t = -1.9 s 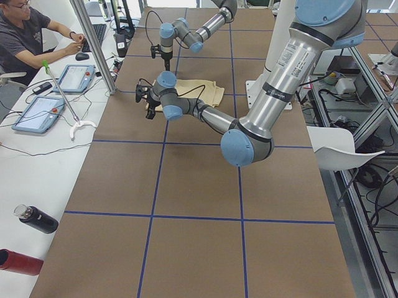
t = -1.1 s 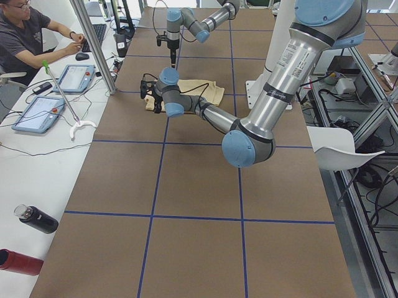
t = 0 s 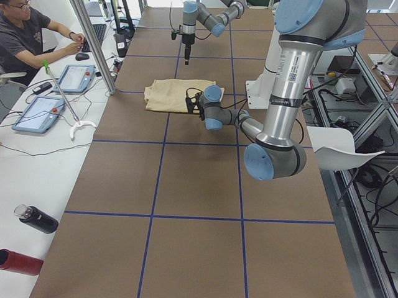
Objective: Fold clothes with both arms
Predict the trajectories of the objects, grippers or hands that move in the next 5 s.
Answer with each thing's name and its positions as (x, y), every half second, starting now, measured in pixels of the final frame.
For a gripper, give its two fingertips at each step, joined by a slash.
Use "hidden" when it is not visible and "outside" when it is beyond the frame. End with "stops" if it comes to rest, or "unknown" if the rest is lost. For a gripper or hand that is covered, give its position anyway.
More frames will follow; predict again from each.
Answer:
robot's left gripper: (199, 117)/(195, 102) (207, 114)/(203, 101) (210, 114)/(206, 101) (210, 114)/(206, 101) (212, 115)/(208, 102) (211, 112)/(209, 105) (211, 108)/(210, 108) stops
robot's right gripper: (187, 65)/(188, 60) (187, 65)/(188, 60) (187, 65)/(188, 60) (187, 65)/(188, 60) (188, 65)/(189, 60) (187, 65)/(188, 60) (189, 66)/(190, 61) (195, 75)/(199, 70) (204, 83)/(211, 78) (215, 90)/(222, 83) (217, 91)/(224, 84)

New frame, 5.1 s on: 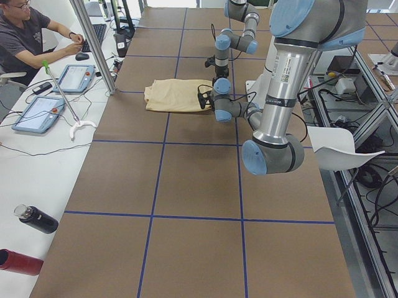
pale yellow shirt: (183, 96) (183, 96) (183, 96) (183, 96) (183, 96) (183, 96) (183, 96) (185, 95) (188, 94) (192, 94) (200, 95)
robot's left gripper: (211, 107)/(211, 106) (211, 107)/(211, 106) (211, 107)/(211, 107) (211, 107)/(211, 106) (211, 107)/(211, 106) (211, 107)/(211, 106) (211, 107)/(211, 106) (211, 107)/(211, 106) (211, 105)/(211, 105) (223, 101)/(223, 100) (240, 99)/(240, 98)
robot's right gripper: (216, 90)/(223, 84) (213, 92)/(220, 85) (213, 92)/(221, 85) (215, 93)/(223, 86) (217, 93)/(222, 88) (217, 92)/(221, 89) (216, 91)/(218, 89) (217, 90)/(217, 89) (219, 86)/(219, 86) (225, 84)/(225, 83) (234, 80)/(234, 79)

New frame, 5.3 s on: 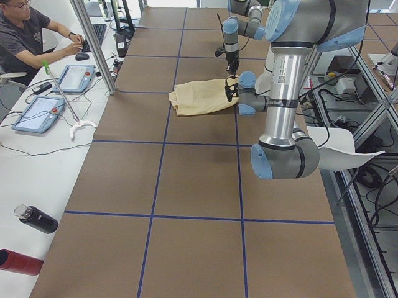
pale yellow shirt: (204, 96) (199, 97) (194, 98) (191, 98) (190, 99) stops
robot's left gripper: (241, 98)/(241, 98) (225, 97)/(225, 96) (203, 88)/(203, 88) (198, 89)/(198, 89) (189, 99)/(188, 98) (179, 105)/(179, 105) (177, 108)/(176, 106) (170, 111)/(168, 97) (158, 116)/(158, 101) (153, 121)/(153, 106) (153, 123)/(153, 108)
robot's right gripper: (233, 78)/(233, 78) (217, 73)/(217, 73) (201, 75)/(202, 75) (189, 75)/(189, 74) (179, 79)/(179, 79) (174, 83)/(175, 82) (173, 84)/(174, 83) (165, 81)/(173, 77) (173, 87)/(180, 81) (187, 97)/(190, 88) (184, 100)/(184, 91)

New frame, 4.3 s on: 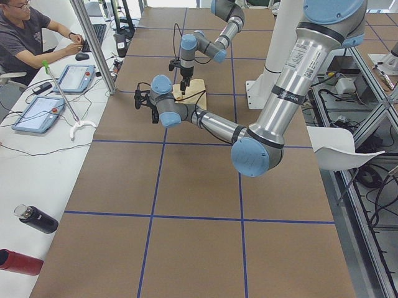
robot's left gripper: (154, 120)/(154, 105) (153, 123)/(153, 107) (153, 125)/(153, 109) (153, 125)/(153, 110) (147, 126)/(148, 110) (136, 142)/(137, 125) (126, 155)/(127, 137) (122, 169)/(126, 151) (114, 187)/(123, 170) (112, 200)/(126, 183) (116, 204)/(131, 186)
robot's right gripper: (183, 94)/(188, 87) (186, 98)/(187, 89) (179, 99)/(179, 90) (167, 96)/(169, 87) (158, 85)/(159, 77) (154, 62)/(156, 54) (158, 45)/(159, 36) (158, 34)/(160, 26) (161, 24)/(161, 17) (168, 13)/(168, 7) (181, 6)/outside

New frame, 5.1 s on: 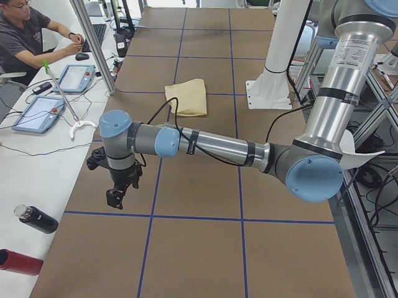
robot's left gripper: (119, 206)/(134, 188) (147, 221)/(159, 199) (152, 226)/(163, 204) (150, 227)/(158, 205) (151, 227)/(159, 204) (154, 222)/(160, 199) (163, 221)/(167, 198) (168, 218)/(170, 195) stops
robot's right gripper: (184, 5)/outside (193, 9)/(193, 3) (196, 10)/(197, 5) stops

